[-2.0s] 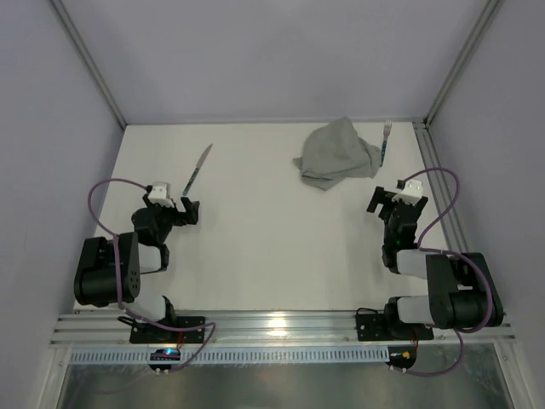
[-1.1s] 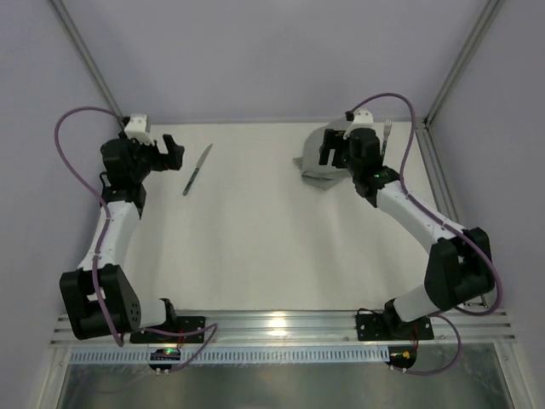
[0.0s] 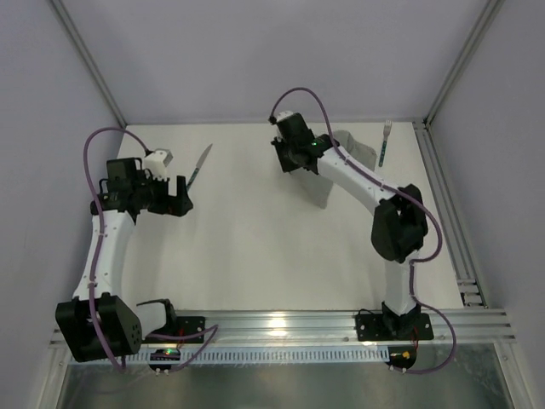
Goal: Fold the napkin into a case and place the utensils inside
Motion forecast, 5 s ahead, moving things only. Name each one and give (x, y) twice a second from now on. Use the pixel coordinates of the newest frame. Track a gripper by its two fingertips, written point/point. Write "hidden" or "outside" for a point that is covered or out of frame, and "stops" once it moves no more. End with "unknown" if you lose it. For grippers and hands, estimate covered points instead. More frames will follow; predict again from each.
grey cloth napkin: (332, 164) (273, 219) (258, 238) (260, 239) (260, 239) (259, 238) (257, 238) (254, 239) (254, 239) (248, 212) (247, 180)
robot's left gripper: (167, 201)/(193, 205) (169, 193)/(194, 201) (189, 222)/(208, 236) (166, 228)/(185, 244) (170, 232)/(182, 241) (173, 235)/(173, 235) (174, 230)/(182, 235) (176, 219)/(184, 223) (184, 229)/(191, 229) (176, 208)/(176, 208) (124, 148)/(124, 148)
robot's right gripper: (285, 164)/(285, 164) (297, 140)/(297, 140) (318, 187)/(335, 188) (268, 192)/(286, 185) (253, 216)/(267, 209) (265, 212)/(265, 211) (266, 195)/(266, 195) (284, 190)/(284, 190) (294, 201)/(294, 201) (318, 172)/(318, 172) (399, 109)/(399, 109)

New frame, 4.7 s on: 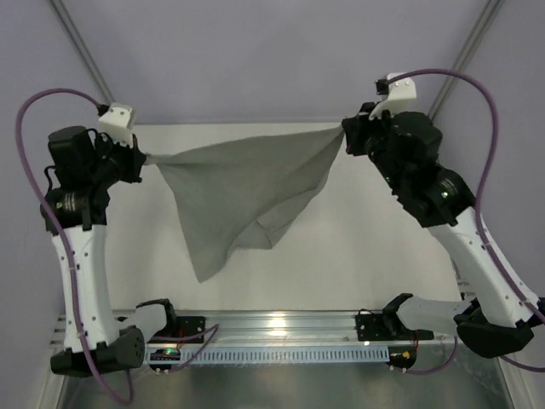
grey cloth napkin: (242, 187) (252, 172) (266, 146) (299, 89) (287, 155) (282, 187) (279, 204) (279, 196) (279, 192) stops
robot's left gripper: (146, 156)/(146, 156) (129, 130)/(129, 130) (161, 86)/(161, 86) (179, 73)/(179, 73) (199, 175)/(199, 175) (195, 232)/(195, 232) (198, 197)/(198, 197) (202, 176)/(202, 176) (208, 175)/(208, 175) (209, 168)/(209, 168) (191, 162)/(212, 162)
robot's right gripper: (346, 121)/(346, 121) (398, 89)/(398, 89) (362, 58)/(362, 58) (399, 33)/(399, 33) (380, 184)/(380, 184) (371, 226)/(371, 226) (361, 195)/(361, 195) (350, 171)/(350, 171) (350, 168)/(350, 168) (350, 163)/(350, 163) (344, 149)/(365, 155)

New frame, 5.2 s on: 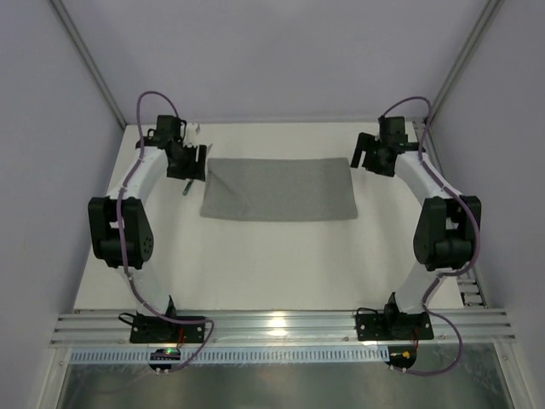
grey cloth napkin: (279, 190) (279, 192) (279, 203) (270, 232) stops
robot's left gripper: (188, 179)/(205, 180) (203, 209)/(207, 210) (202, 231)/(202, 231) (183, 257)/(192, 262) (190, 202)/(192, 203) (193, 205)/(196, 205) (193, 204)/(197, 205) (196, 206)/(197, 206) (195, 205)/(198, 206) (196, 203)/(196, 203) (196, 200)/(196, 200)
robot's right gripper: (352, 167)/(375, 173) (350, 217)/(355, 219) (353, 227)/(353, 227) (342, 253)/(361, 262) (344, 204)/(347, 205) (343, 203)/(349, 204) (341, 205)/(348, 206) (340, 205)/(342, 205) (341, 205)/(341, 205) (342, 201)/(342, 201) (344, 201)/(344, 201)

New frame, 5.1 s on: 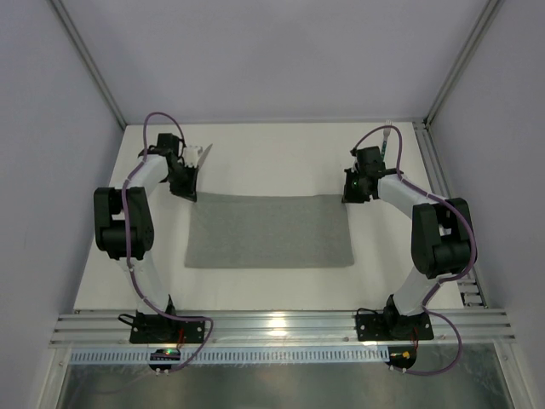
robot's left gripper: (196, 200)/(196, 200) (195, 205)/(198, 206) (194, 206)/(198, 207) (196, 206)/(197, 206) (197, 205)/(197, 205) (197, 196)/(197, 196) (196, 192)/(196, 192) (197, 198)/(197, 198) (196, 197)/(196, 197) (197, 192)/(197, 192) (191, 190)/(199, 191)
robot's right gripper: (344, 201)/(344, 201) (344, 201)/(344, 201) (344, 202)/(344, 202) (344, 203)/(344, 203) (344, 203)/(344, 203) (345, 202)/(345, 202) (348, 200)/(348, 200) (345, 203)/(345, 203) (345, 198)/(345, 198) (346, 198)/(346, 198) (343, 195)/(357, 198)

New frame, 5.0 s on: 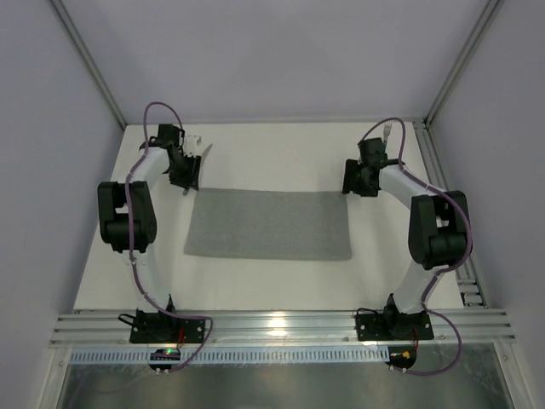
robot's left gripper: (190, 188)/(198, 189) (207, 227)/(210, 229) (196, 243)/(198, 244) (199, 242)/(202, 245) (191, 244)/(194, 245) (190, 245)/(192, 247) stops
robot's right gripper: (344, 193)/(360, 195) (312, 225)/(312, 225) (319, 254)/(319, 254) (339, 248)/(339, 248) (247, 249)/(247, 249) (258, 259)/(258, 259) (257, 254)/(257, 254) (239, 252)/(239, 252) (275, 255)/(275, 255) (326, 252)/(326, 252) (354, 251)/(354, 251)

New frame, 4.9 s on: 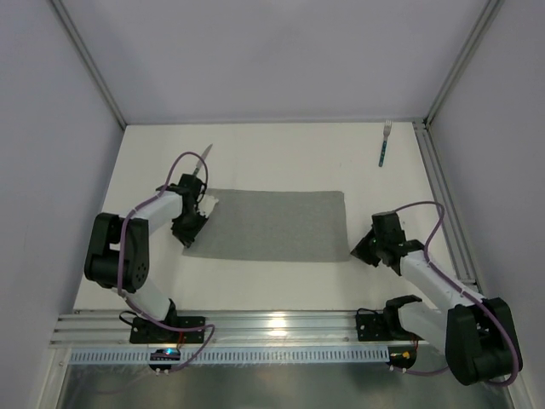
grey cloth napkin: (267, 226) (267, 226) (267, 226) (267, 226) (268, 226) (271, 228) (273, 229) (260, 230) (245, 231) (238, 233) (237, 233)
robot's left gripper: (186, 244)/(189, 246) (176, 233)/(189, 239) (174, 242)/(187, 247) (175, 245)/(187, 250) (176, 244)/(187, 249) (179, 244)/(191, 248) (186, 231)/(195, 235) (192, 239)/(199, 241) (194, 240)/(198, 241) (198, 242)/(198, 242) (198, 242)/(198, 242)
robot's right gripper: (352, 252)/(352, 252) (341, 210)/(357, 217) (340, 205)/(356, 211) (347, 250)/(361, 258) (339, 252)/(346, 257) (348, 255)/(348, 255) (354, 231)/(354, 231) (266, 229)/(266, 229) (218, 248)/(218, 248) (206, 247)/(206, 247) (204, 253)/(204, 253)

